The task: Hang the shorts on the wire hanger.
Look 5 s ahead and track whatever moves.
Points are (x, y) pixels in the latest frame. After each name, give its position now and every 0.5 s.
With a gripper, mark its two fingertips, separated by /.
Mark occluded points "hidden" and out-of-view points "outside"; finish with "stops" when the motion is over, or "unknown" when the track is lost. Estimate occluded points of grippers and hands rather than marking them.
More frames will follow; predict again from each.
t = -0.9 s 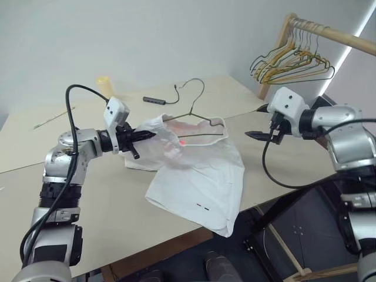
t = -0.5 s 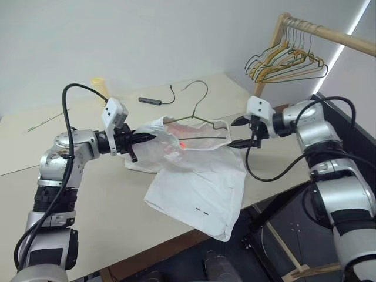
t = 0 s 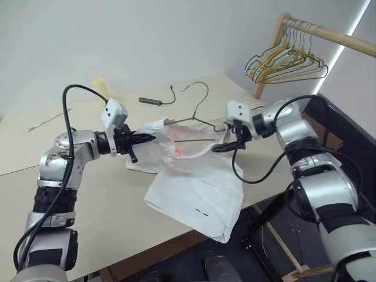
white shorts: (190, 174) (190, 176) (199, 185) (203, 189) (205, 189) (206, 188) (206, 188) (205, 187) stops
olive wire hanger: (192, 123) (193, 129) (208, 136) (215, 145) (219, 144) (219, 143) (217, 143) (215, 140) (214, 140) (211, 142) (212, 144)
left gripper: (156, 137)/(156, 138) (156, 137)/(156, 139) (156, 137)/(164, 157) (166, 141)/(162, 166) (160, 146)/(158, 161) (150, 150)/(151, 159) (151, 144)/(150, 159) (163, 138)/(161, 155) (176, 155)/(176, 157) (175, 158)/(175, 160) (175, 159)/(175, 160)
right gripper: (222, 125)/(211, 150) (211, 150)/(210, 153) (226, 163)/(226, 164) (234, 172)/(233, 174) (238, 173)/(238, 175) (240, 173)/(240, 175) (241, 171)/(241, 173) (239, 169)/(239, 171) (237, 169)/(237, 171) (234, 167)/(234, 169) (233, 170)/(233, 172)

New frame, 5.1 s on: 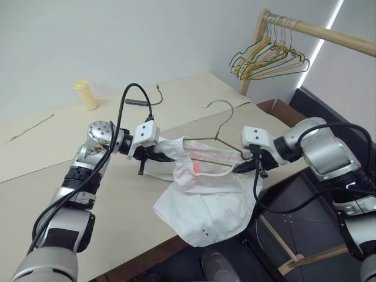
white shorts: (203, 187) (217, 182) (232, 177) (272, 156) (313, 146) (328, 159) (338, 169) (352, 181) (359, 186) (346, 175) (347, 182)
olive wire hanger: (212, 144) (239, 137) (265, 131) (321, 116) (361, 103) hidden hidden hidden hidden hidden hidden
left gripper: (175, 159)/(175, 161) (171, 129)/(176, 139) (167, 98)/(177, 118) (174, 88)/(185, 112) (179, 91)/(189, 116) (178, 98)/(188, 123) (178, 101)/(187, 127) (178, 101)/(188, 127) (180, 101)/(189, 128) (178, 104)/(186, 132) (158, 120)/(169, 146)
right gripper: (232, 170)/(232, 172) (250, 170)/(250, 172) (268, 169)/(269, 172) (305, 151)/(306, 153) (344, 132)/(345, 134) (362, 141)/(364, 143) (368, 143)/(370, 146) outside outside outside (331, 56)/(294, 72)

